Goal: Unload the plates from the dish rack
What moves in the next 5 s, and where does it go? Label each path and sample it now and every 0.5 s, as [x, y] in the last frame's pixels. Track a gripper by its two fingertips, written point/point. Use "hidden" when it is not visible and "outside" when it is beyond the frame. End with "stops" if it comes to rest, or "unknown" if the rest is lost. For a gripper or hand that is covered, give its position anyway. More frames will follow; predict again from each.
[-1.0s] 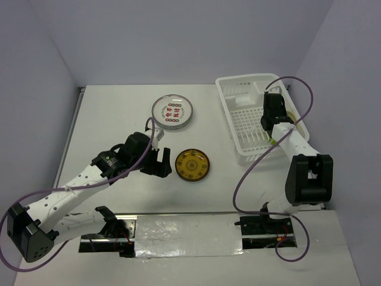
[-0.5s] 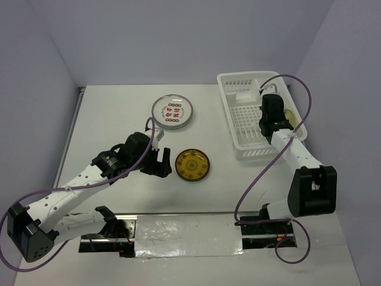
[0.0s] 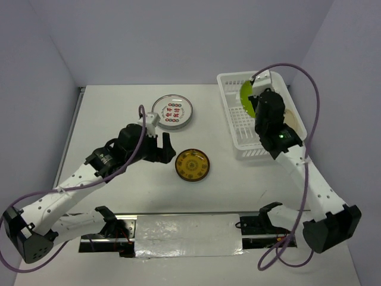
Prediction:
green plate: [249, 99] [196, 133] [191, 151] [192, 162] stops
beige plate with dark patch: [288, 121] [288, 121] [288, 121] hidden hidden hidden hidden [282, 126] [261, 101] [206, 119] [190, 145]
robot's left gripper: [156, 148]/[175, 152] [165, 124]/[179, 128] [179, 139]/[179, 139] [173, 160]/[179, 159] [163, 161]/[182, 163] [143, 163]/[163, 169] [141, 164]/[162, 171] [142, 164]/[162, 171] [141, 164]/[162, 171] [141, 130]/[161, 132] [173, 138]/[175, 138]
robot's right gripper: [268, 97]/[268, 97] [212, 127]/[212, 127] [210, 128]/[226, 122] [248, 121]/[272, 120] [273, 120]/[296, 119] [284, 111]/[302, 109] [292, 117]/[296, 116] [292, 115]/[293, 114] [294, 92]/[295, 92] [220, 116]/[220, 116] [207, 136]/[207, 136]

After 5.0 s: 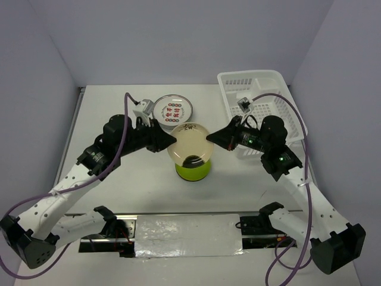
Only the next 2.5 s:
beige plate with dark patch: [190, 145] [186, 152] [190, 163] stops
robot's left gripper: [173, 138]/[175, 138] [173, 148]/[173, 148] [170, 160]/[187, 157] [141, 141]/[162, 139] [83, 147]/[108, 137] [67, 162]/[92, 150]
robot's right gripper: [207, 136]/[207, 136] [223, 140]/[239, 138] [237, 152]/[256, 148] [272, 147]/[297, 148] [286, 153]/[313, 157] [290, 160]/[317, 165]

